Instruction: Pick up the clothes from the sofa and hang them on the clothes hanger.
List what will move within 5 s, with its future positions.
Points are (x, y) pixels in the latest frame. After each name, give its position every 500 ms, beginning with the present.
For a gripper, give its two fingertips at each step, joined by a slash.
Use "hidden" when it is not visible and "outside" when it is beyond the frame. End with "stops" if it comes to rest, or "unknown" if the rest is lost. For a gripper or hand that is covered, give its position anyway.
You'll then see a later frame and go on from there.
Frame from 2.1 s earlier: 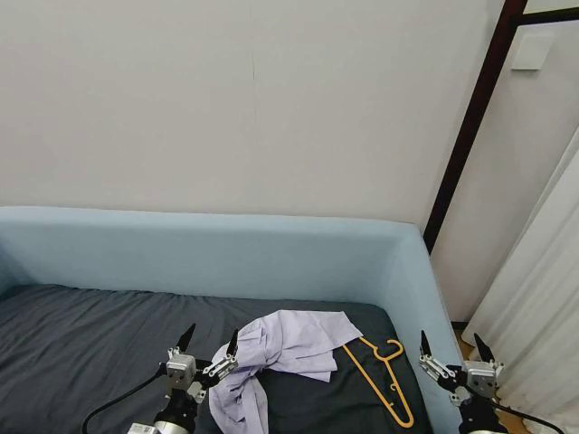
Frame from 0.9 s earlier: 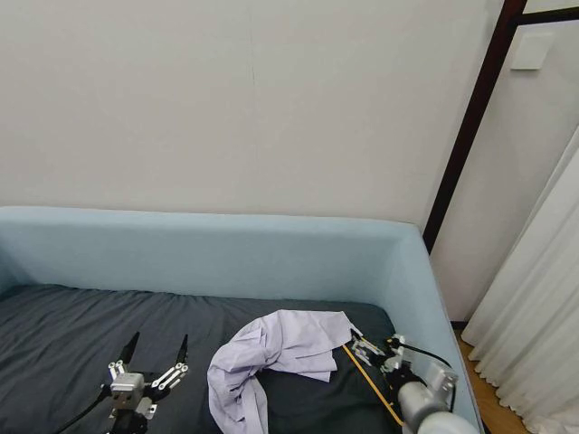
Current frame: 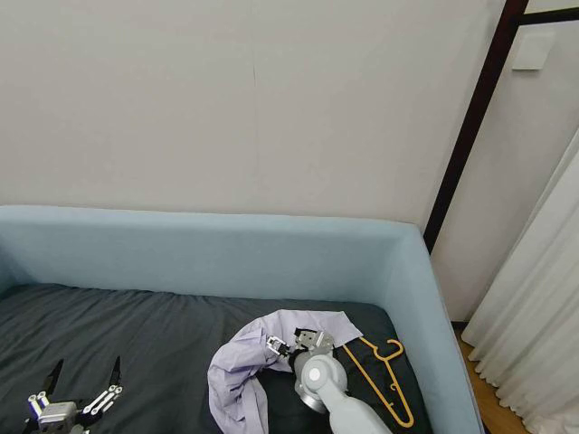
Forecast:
lavender shirt: (271, 359) (271, 359) (271, 359) (277, 349) (292, 323) (310, 289) (344, 222) (346, 321) (335, 351) stops
robot's left gripper: (62, 364)/(115, 360) (62, 368)/(116, 363) (54, 370)/(109, 365) (61, 370)/(115, 365) (90, 367)/(139, 365) (108, 355)/(154, 354) (104, 349)/(151, 349) (101, 356)/(148, 355) (101, 363)/(148, 362) (106, 368)/(152, 367) (107, 366)/(152, 365)
robot's right gripper: (294, 354)/(271, 339) (272, 363)/(252, 353) (257, 357)/(251, 353) (259, 313)/(259, 313) (289, 228)/(289, 228) (333, 95)/(333, 95) (383, 0)/(383, 0) (336, 155)/(336, 155) (296, 275)/(295, 275) (303, 291)/(288, 295) (323, 299)/(300, 314)

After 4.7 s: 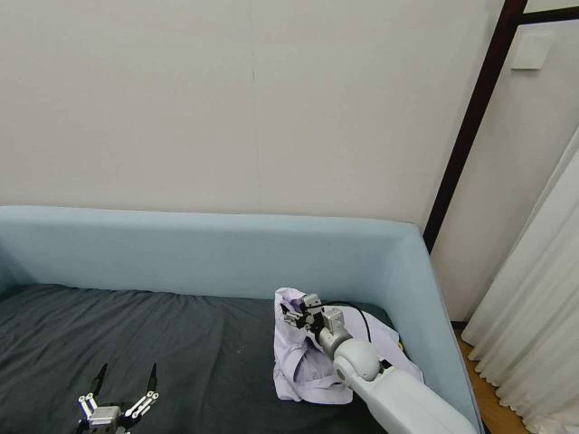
lavender shirt: (335, 354) (335, 354) (335, 354) (335, 354) (335, 354) (333, 352) (330, 349) (303, 289) (287, 228) (343, 208) (345, 293)
robot's left gripper: (107, 367)/(152, 366) (106, 365)/(152, 364) (108, 362)/(153, 361) (96, 361)/(142, 358) (97, 362)/(143, 359) (99, 363)/(145, 360) (97, 363)/(143, 360) (98, 358)/(143, 356) (102, 351)/(146, 349) (111, 342)/(155, 339) (111, 341)/(154, 339)
robot's right gripper: (303, 296)/(283, 304) (335, 302)/(313, 319) (305, 328)/(306, 360) (290, 336)/(303, 361) (287, 349)/(296, 364) (294, 357)/(295, 359) (279, 333)/(279, 333) (286, 192)/(286, 192) (319, 88)/(319, 88) (379, 25)/(378, 25) (348, 193)/(348, 193)

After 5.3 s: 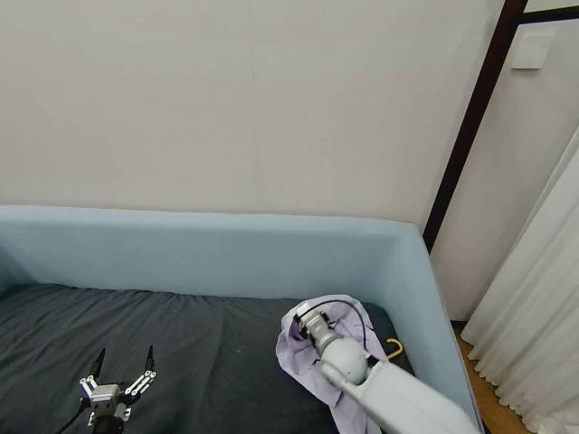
robot's left gripper: (106, 351)/(149, 348) (97, 364)/(141, 360) (106, 363)/(149, 360) (195, 350)/(223, 361) (242, 352)/(263, 351) (262, 374)/(282, 364) (285, 367)/(301, 353) (278, 372)/(295, 358) (284, 377)/(301, 361) (287, 370)/(302, 352) (284, 361)/(296, 346)
robot's right gripper: (305, 307)/(305, 307) (271, 305)/(269, 307) (307, 311)/(291, 321) (329, 267)/(302, 278) (353, 251)/(325, 261) (351, 255)/(323, 265) (356, 260)/(328, 270) (354, 264)/(326, 274) (361, 267)/(333, 276) (362, 270)/(334, 280) (364, 273)/(335, 282)

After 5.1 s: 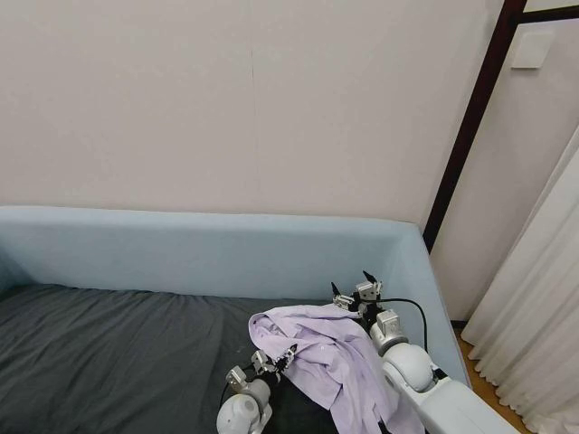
lavender shirt: (337, 361) (337, 361) (337, 361) (320, 364) (317, 369) (317, 369) (317, 369) (317, 369) (317, 368) (301, 346) (276, 285)
robot's left gripper: (285, 359)/(295, 346) (284, 351)/(286, 348) (269, 341)/(269, 340) (216, 348)/(216, 348) (209, 383)/(209, 383) (208, 379)/(208, 379) (206, 376)/(206, 376) (207, 375)/(207, 375) (209, 375)/(209, 375) (200, 327)/(200, 327) (186, 208)/(187, 208)
robot's right gripper: (363, 273)/(335, 282) (364, 275)/(336, 284) (363, 278)/(335, 287) (348, 290)/(320, 297) (320, 309)/(295, 324) (303, 324)/(281, 340) (308, 330)/(287, 347) (304, 331)/(292, 338) (304, 327)/(304, 327) (305, 281)/(305, 281) (353, 177)/(353, 177)

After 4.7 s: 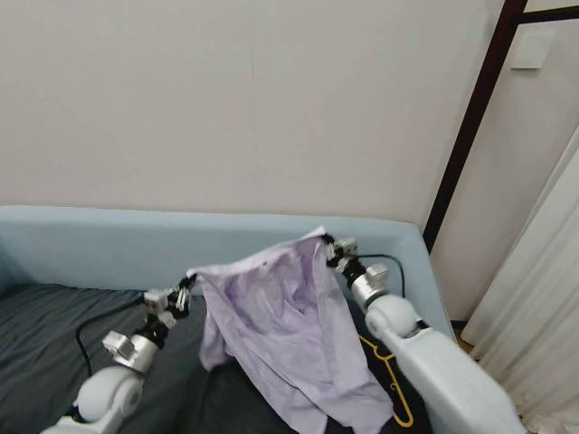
lavender shirt: (291, 332) (270, 261) (267, 229) (255, 249) (251, 283) (254, 347) (254, 349) (251, 353) stops
robot's left gripper: (194, 276)/(194, 276) (176, 175)/(176, 175) (143, 105)/(143, 105) (129, 106)/(129, 106) (164, 175)/(164, 175) (186, 284)/(186, 284) (190, 278)/(190, 278) stops
robot's right gripper: (322, 235)/(322, 235) (366, 145)/(366, 145) (371, 96)/(371, 96) (350, 83)/(350, 84) (342, 170)/(342, 170) (320, 289)/(320, 289) (347, 308)/(338, 312) (386, 355)/(361, 364) (397, 360)/(369, 366) (398, 366)/(382, 369) (396, 371)/(387, 373)

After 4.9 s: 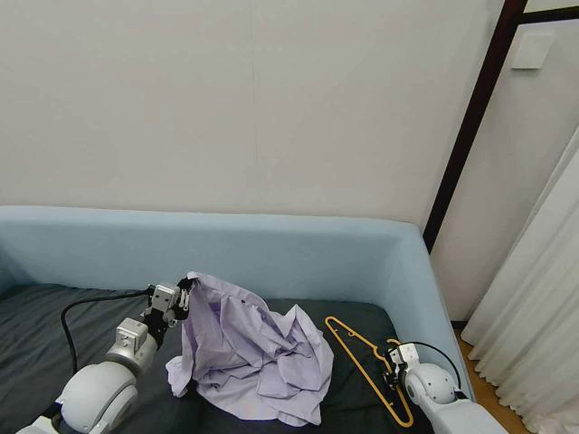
lavender shirt: (251, 353) (251, 353) (251, 352) (251, 351) (252, 352) (253, 354) (256, 355) (258, 357) (257, 355) (251, 349) (244, 342)
orange clothes hanger: (373, 368) (371, 366) (364, 332) (348, 291) (319, 307) (289, 322) (295, 320) (301, 318) (298, 312) (283, 298) (268, 284)
robot's left gripper: (192, 275)/(192, 276) (191, 276)/(191, 276) (195, 274)/(195, 274) (198, 267)/(199, 267) (202, 273)/(202, 273) (208, 281)/(208, 281) (226, 290)/(227, 290) (222, 288)/(222, 288) (244, 296)/(245, 296) (258, 309)/(259, 309) (258, 302)/(259, 302)
robot's right gripper: (396, 369)/(386, 371) (391, 370)/(390, 370) (387, 346)/(386, 346) (378, 290)/(377, 291) (347, 317)/(346, 318) (321, 324)/(320, 325) (306, 318)/(305, 319) (317, 314)/(316, 315) (329, 314)/(328, 315) (302, 292)/(301, 293) (296, 287)/(294, 288)

